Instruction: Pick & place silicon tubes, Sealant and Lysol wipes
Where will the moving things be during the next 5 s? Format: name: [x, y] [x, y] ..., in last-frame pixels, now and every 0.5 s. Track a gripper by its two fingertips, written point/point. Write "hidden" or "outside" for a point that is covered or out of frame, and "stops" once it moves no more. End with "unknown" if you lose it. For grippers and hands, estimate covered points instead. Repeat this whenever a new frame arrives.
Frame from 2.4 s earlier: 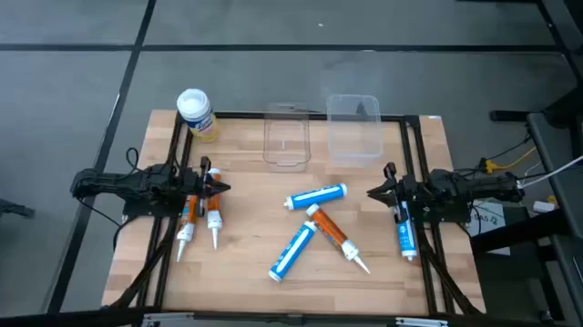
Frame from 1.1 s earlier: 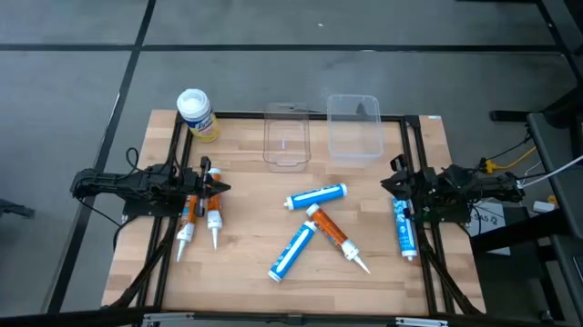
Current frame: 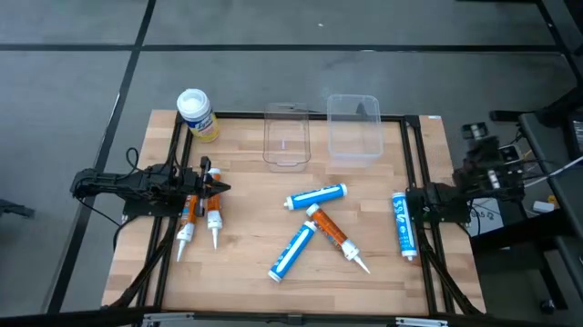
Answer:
robot's right gripper: [496, 139]/[496, 137] [541, 114]/[541, 113] [543, 91]/[543, 91] [491, 93]/[491, 93] [440, 107]/[440, 106] [393, 122]/[393, 122] [366, 127]/[367, 127] [343, 121]/[343, 121] [331, 135]/[331, 135] [338, 158]/[338, 158] [350, 176]/[350, 176]

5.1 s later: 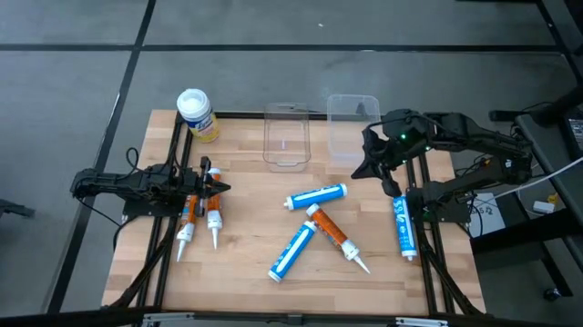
robot's right gripper: [352, 179]/[352, 179] [357, 195]/[357, 195] [359, 200]/[359, 200] [355, 200]/[355, 200] [341, 202]/[341, 201] [330, 197]/[329, 197] [324, 197]/[324, 196] [322, 196]/[321, 193] [322, 199]/[319, 188] [325, 204]/[320, 188] [323, 204]/[318, 188]

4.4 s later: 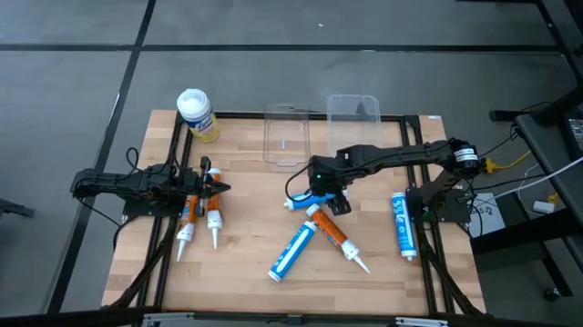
robot's right gripper: [325, 204]/[321, 188] [323, 203]/[318, 187] [322, 206]/[317, 190] [322, 207]/[317, 192] [319, 208]/[314, 193] [317, 209]/[312, 194] [317, 209]/[312, 194] [318, 210]/[313, 196] [317, 209]/[313, 198] [317, 209]/[313, 197] [315, 205]/[313, 192]

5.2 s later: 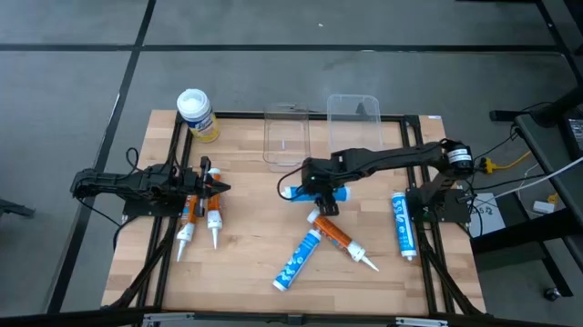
blue silicone tube: [316, 193] [315, 188] [314, 184] [310, 170] [311, 153] [316, 134] [330, 116] [353, 113] [357, 122] [357, 128] [356, 131]
robot's right gripper: [315, 203]/[313, 190] [312, 197]/[311, 184] [311, 194]/[312, 181] [305, 182]/[308, 169] [304, 161]/[309, 150] [309, 140]/[317, 132] [323, 118]/[334, 115] [345, 114]/[357, 113] [349, 120]/[361, 121] [350, 132]/[361, 133] [348, 132]/[360, 133]

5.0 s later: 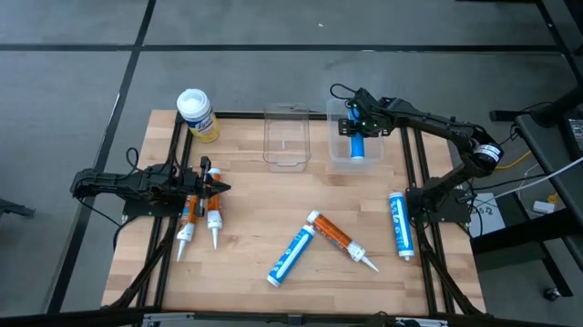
robot's right gripper: [348, 132]/[360, 133] [348, 133]/[360, 133] [346, 134]/[360, 134] [344, 132]/[358, 132] [341, 132]/[355, 131] [330, 143]/[342, 138] [319, 172]/[327, 160] [322, 203]/[325, 188] [338, 228]/[336, 210] [365, 237]/[355, 219] [399, 232]/[382, 222]

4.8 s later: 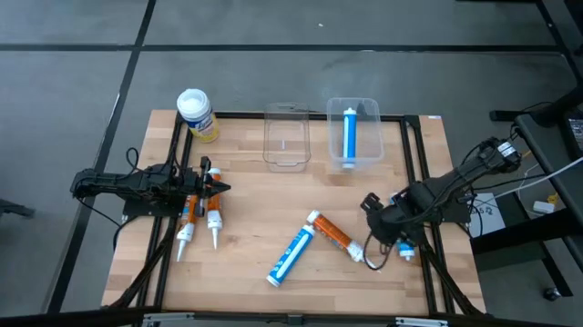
robot's right gripper: [387, 236]/[372, 223] [409, 231]/[391, 222] [416, 226]/[398, 221] [407, 233]/[390, 230] [405, 233]/[389, 232] [406, 231]/[390, 230] [411, 234]/[394, 233] [410, 233]/[394, 232] [407, 233]/[391, 231] [406, 232]/[393, 230] [397, 231]/[385, 228]

